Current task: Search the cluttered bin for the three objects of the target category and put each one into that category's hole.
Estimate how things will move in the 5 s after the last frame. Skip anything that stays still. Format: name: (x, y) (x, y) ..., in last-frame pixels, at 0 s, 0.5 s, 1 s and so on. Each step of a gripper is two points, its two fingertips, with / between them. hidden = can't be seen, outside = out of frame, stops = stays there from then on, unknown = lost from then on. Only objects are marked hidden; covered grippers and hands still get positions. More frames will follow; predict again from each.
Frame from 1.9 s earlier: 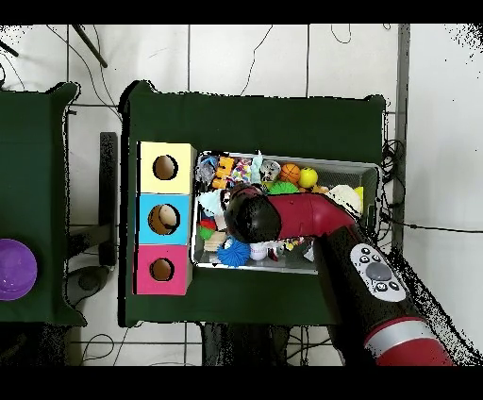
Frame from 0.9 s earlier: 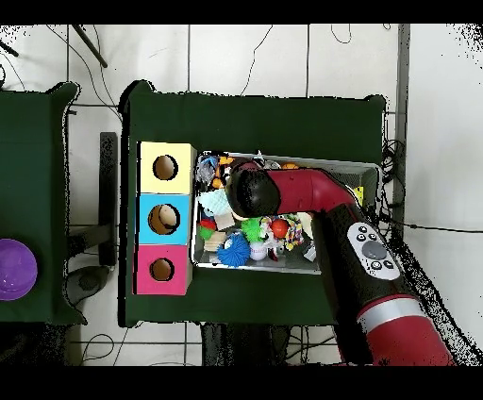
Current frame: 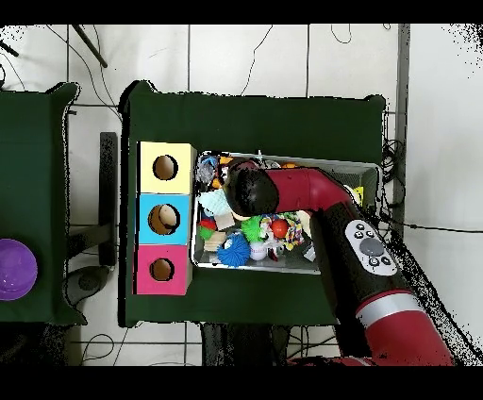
gripper: (227, 164)/(242, 160) (227, 166)/(241, 162) (229, 173)/(243, 169) (227, 182)/(242, 178) (227, 186)/(242, 182) (226, 185)/(240, 181) (228, 184)/(238, 182) (234, 184)/(234, 184) (231, 182)/(231, 182) stops

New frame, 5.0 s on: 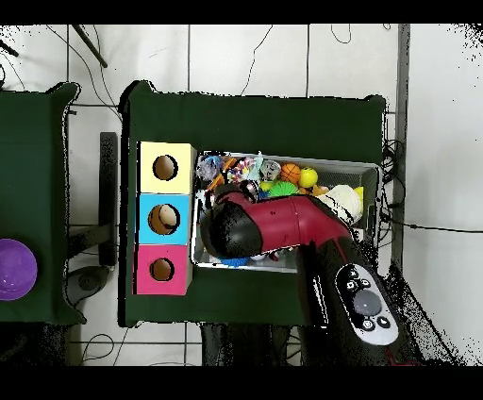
multicolored patterned cloth: (241, 171) (236, 177) (223, 191) (209, 202) (195, 212) (179, 221) (171, 223) (174, 216) (178, 201) (172, 174) (162, 149)
gripper: (230, 183)/(230, 183) (224, 190)/(224, 190) (211, 202)/(211, 202) (194, 218)/(194, 218) (183, 226)/(183, 226) (165, 234)/(165, 234) (155, 234)/(155, 234) (160, 226)/(160, 226) (164, 210)/(164, 210) (156, 182)/(156, 182) (144, 156)/(144, 156)

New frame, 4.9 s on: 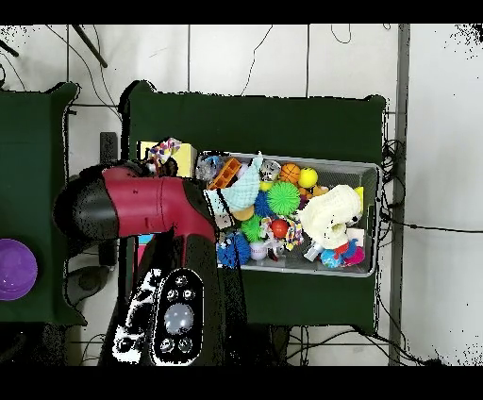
multicolored patterned cloth: (164, 151) (156, 142) (154, 141) (156, 142) (164, 139) (175, 137) (183, 144) (187, 160) (192, 177) stops
gripper: (147, 162)/(147, 162) (139, 147)/(139, 147) (136, 152)/(136, 152) (141, 155)/(141, 155) (144, 152)/(144, 152) (159, 146)/(159, 146) (164, 151)/(164, 151) (168, 168)/(168, 168) (174, 184)/(174, 184) stops

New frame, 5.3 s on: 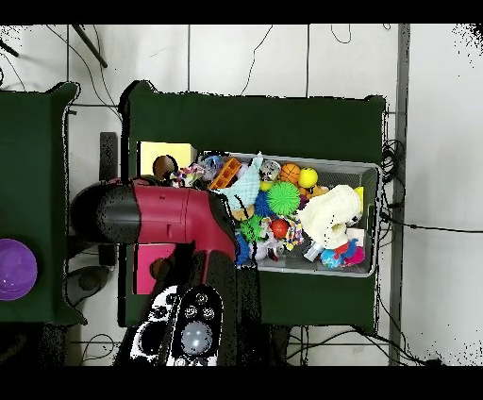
multicolored patterned cloth: (188, 176) (183, 171) (185, 172) (184, 173) (177, 173) (170, 171) (169, 161) (167, 155) (167, 151) (169, 149) (173, 145)
gripper: (169, 184)/(169, 184) (165, 179)/(165, 179) (166, 180)/(166, 180) (166, 182)/(166, 182) (161, 184)/(161, 184) (154, 179)/(154, 179) (152, 169)/(152, 169) (151, 163)/(151, 163) (149, 160)/(149, 160) (152, 157)/(152, 157) (157, 151)/(157, 151)

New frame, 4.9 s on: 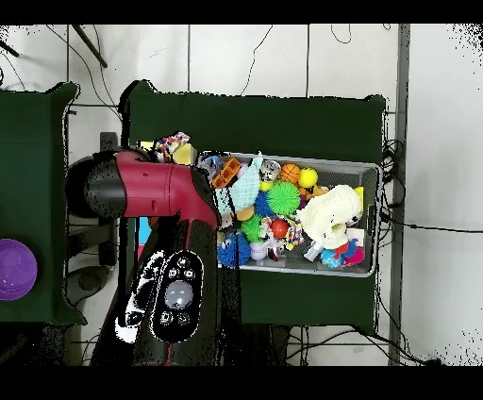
multicolored patterned cloth: (172, 146) (174, 144) (175, 144) (178, 145) (184, 147) (195, 155) (193, 162) (178, 169) (169, 174) stops
gripper: (155, 152)/(155, 152) (157, 151)/(157, 151) (158, 152)/(158, 152) (161, 152)/(161, 152) (168, 153)/(168, 153) (183, 156)/(183, 156) (187, 169)/(187, 169) (169, 176)/(169, 176) (152, 183)/(152, 183) (155, 182)/(155, 182) (156, 181)/(156, 181)

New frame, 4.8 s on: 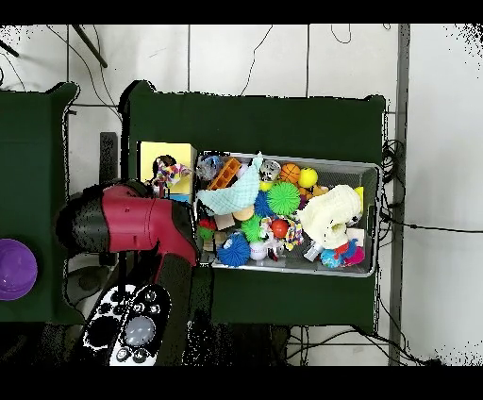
multicolored patterned cloth: (171, 174) (171, 171) (169, 165) (168, 163) (168, 160) (176, 155) (185, 150) (182, 149) (163, 154) (156, 156) (161, 154)
gripper: (156, 182)/(156, 182) (156, 178)/(156, 178) (152, 170)/(152, 170) (152, 168)/(152, 168) (151, 164)/(151, 164) (160, 159)/(160, 159) (174, 153)/(174, 153) (171, 154)/(171, 154) (145, 162)/(145, 162) (141, 164)/(141, 164) (146, 162)/(146, 162)

